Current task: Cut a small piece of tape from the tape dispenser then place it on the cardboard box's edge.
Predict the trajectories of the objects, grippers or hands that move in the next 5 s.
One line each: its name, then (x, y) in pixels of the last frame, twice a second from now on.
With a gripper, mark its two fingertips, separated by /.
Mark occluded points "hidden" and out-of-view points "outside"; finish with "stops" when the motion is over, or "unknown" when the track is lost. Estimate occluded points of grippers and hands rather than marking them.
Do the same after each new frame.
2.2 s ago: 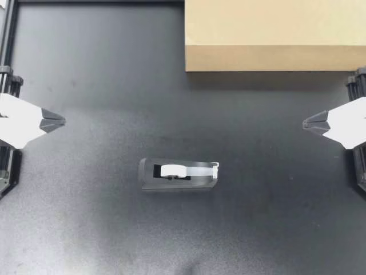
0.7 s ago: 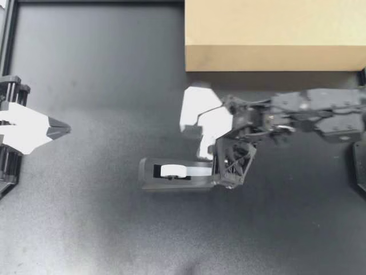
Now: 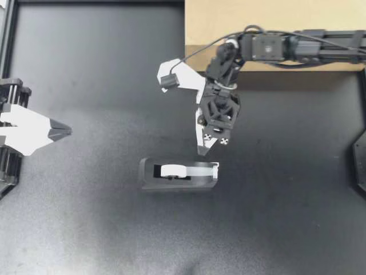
small piece of translucent tape: (202, 171) (202, 171) (202, 171) (202, 171) (203, 168) (216, 170) (229, 172) (231, 169) (230, 157) (219, 134) (207, 134)
robot's left gripper: (58, 131)/(58, 131) (59, 133)/(59, 133) (60, 133)/(60, 134) (60, 134)/(60, 134) (60, 134)/(60, 134) (61, 134)/(61, 135) (61, 134)/(61, 135) (61, 134)/(61, 135) (74, 134)/(73, 139) (111, 122)/(110, 145) (159, 126)/(160, 149)
robot's right gripper: (201, 150)/(201, 149) (200, 162)/(201, 150) (198, 173)/(200, 162) (198, 175)/(199, 167) (197, 169)/(197, 168) (209, 171)/(209, 170) (224, 173)/(224, 172) (227, 171)/(228, 170) (229, 160)/(229, 159) (223, 128)/(223, 127) (208, 130)/(208, 129)

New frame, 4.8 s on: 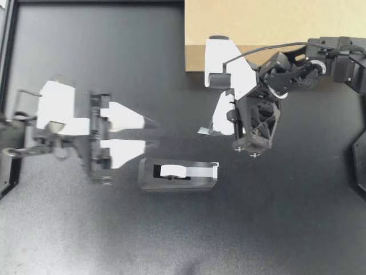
small piece of translucent tape: (212, 132) (200, 136) (194, 137) (193, 133) (192, 112) (192, 90) (187, 47) (188, 41) stops
robot's left gripper: (143, 124)/(144, 147) (171, 128)/(172, 150) (177, 128)/(178, 150) (179, 137)/(179, 140) (179, 139)/(179, 139) (178, 121)/(178, 121) (173, 49)/(173, 49) (176, 42)/(176, 42) stops
robot's right gripper: (214, 129)/(214, 128) (200, 133)/(200, 132) (194, 134)/(194, 133) (194, 134)/(194, 133) (194, 138)/(194, 130) (205, 123)/(206, 99) (220, 60)/(226, 41) (213, 27)/(213, 27) (198, 34)/(198, 34) (198, 35)/(198, 35) (190, 32)/(190, 32)

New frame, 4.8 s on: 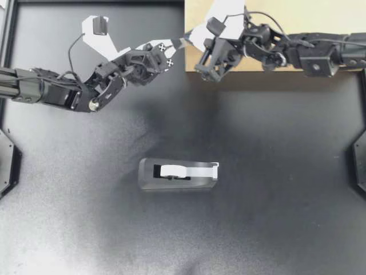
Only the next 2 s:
robot's left gripper: (175, 43)/(175, 43) (173, 44)/(177, 43) (165, 59)/(175, 60) (157, 90)/(164, 105) (161, 119)/(163, 140)
robot's right gripper: (192, 34)/(192, 33) (190, 31)/(190, 31) (190, 19)/(190, 19) (202, 80)/(202, 80) (231, 112)/(231, 112)

